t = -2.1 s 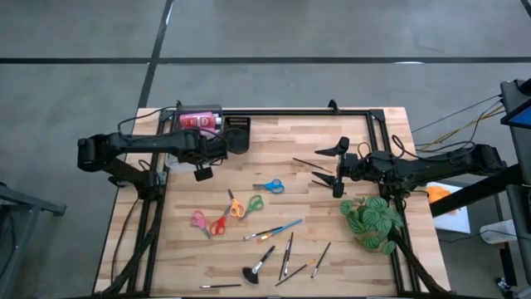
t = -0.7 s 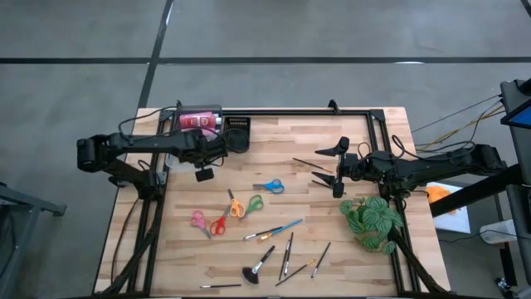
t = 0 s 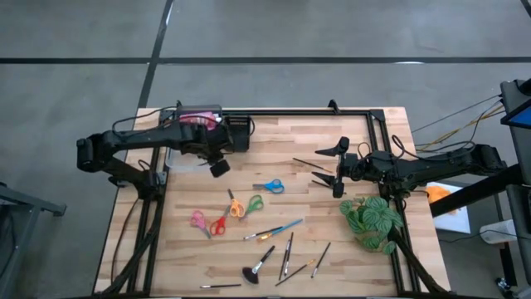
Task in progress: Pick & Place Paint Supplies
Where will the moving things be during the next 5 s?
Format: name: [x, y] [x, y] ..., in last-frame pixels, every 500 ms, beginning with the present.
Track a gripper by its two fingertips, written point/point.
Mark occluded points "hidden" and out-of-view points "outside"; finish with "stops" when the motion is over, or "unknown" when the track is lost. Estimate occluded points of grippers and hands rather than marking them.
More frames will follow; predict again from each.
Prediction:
robot's left gripper: [217, 152]/[220, 156] [237, 193]/[238, 198] [230, 227]/[230, 233] [228, 248]/[228, 253] [223, 267]/[222, 273] [225, 275]/[225, 281] [227, 281]/[227, 287] [229, 281]/[229, 287] [228, 281]/[228, 287] [226, 276]/[226, 282] [226, 277]/[226, 279]

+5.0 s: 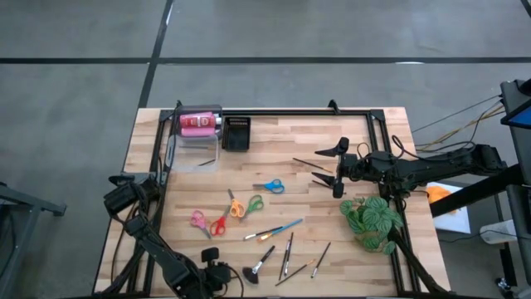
robot's left gripper: [226, 277]/[226, 279] [226, 278]/[226, 278] [226, 277]/[226, 277] [224, 265]/[224, 265] [218, 225]/[218, 225] [207, 184]/[207, 185] [198, 156]/[198, 156] [198, 147]/[198, 147] [200, 149]/[200, 149] [205, 152]/[205, 152] [206, 153]/[206, 154]

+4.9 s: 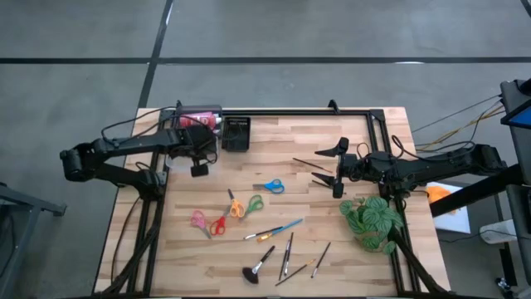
robot's left gripper: [205, 153]/[205, 153] [205, 152]/[206, 154] [206, 149]/[207, 153] [219, 150]/[221, 154] [244, 187]/[244, 192] [253, 209]/[254, 214] [262, 225]/[263, 237] [257, 236]/[257, 248] [254, 232]/[256, 244] [254, 229]/[256, 240] [254, 230]/[254, 233]

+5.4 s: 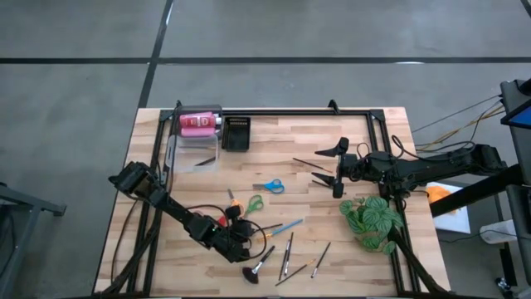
black paintbrush with silver ferrule: [262, 229] [259, 225] [256, 222] [242, 205] [221, 180] [209, 165] [203, 158] [197, 150] hidden [196, 149] [196, 149]
robot's left gripper: [254, 230]/[254, 231] [254, 231]/[254, 232] [251, 228]/[251, 228] [235, 209]/[235, 210] [212, 183]/[213, 183] [194, 161]/[194, 161] [189, 153]/[189, 153] [187, 149]/[187, 150] [201, 152]/[201, 152] [222, 158]/[226, 164] [245, 178]/[248, 185]

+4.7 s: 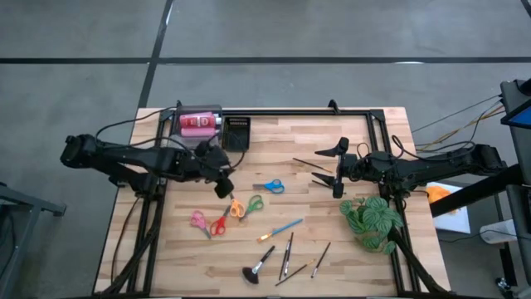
blue paintbrush: [280, 229] [280, 229] [280, 229] [280, 229] [280, 229] [280, 229] [280, 229] [280, 228] [275, 227] [255, 216] [224, 194]
robot's left gripper: [231, 163]/[235, 170] [253, 192]/[256, 200] [272, 216]/[274, 225] [283, 227]/[285, 235] [281, 226]/[283, 234] [279, 225]/[282, 232] [279, 228]/[280, 231] [280, 229]/[280, 230] [278, 228]/[278, 229] [259, 214]/[259, 214] [234, 187]/[234, 188]

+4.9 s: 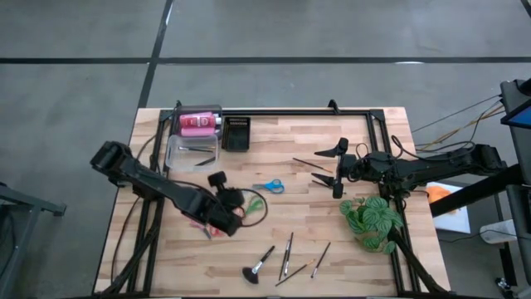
blue paintbrush: [229, 200] [203, 172] [196, 152] [198, 147] [197, 149] [195, 154] stops
robot's left gripper: [239, 192]/[239, 193] [213, 168]/[214, 168] [202, 151]/[203, 152] [198, 147]/[198, 148] [196, 151]/[196, 152] [197, 150]/[197, 150] [197, 148]/[198, 149] [197, 148]/[198, 148] [197, 146]/[198, 150] [198, 144]/[199, 149] [224, 131]/[226, 137]

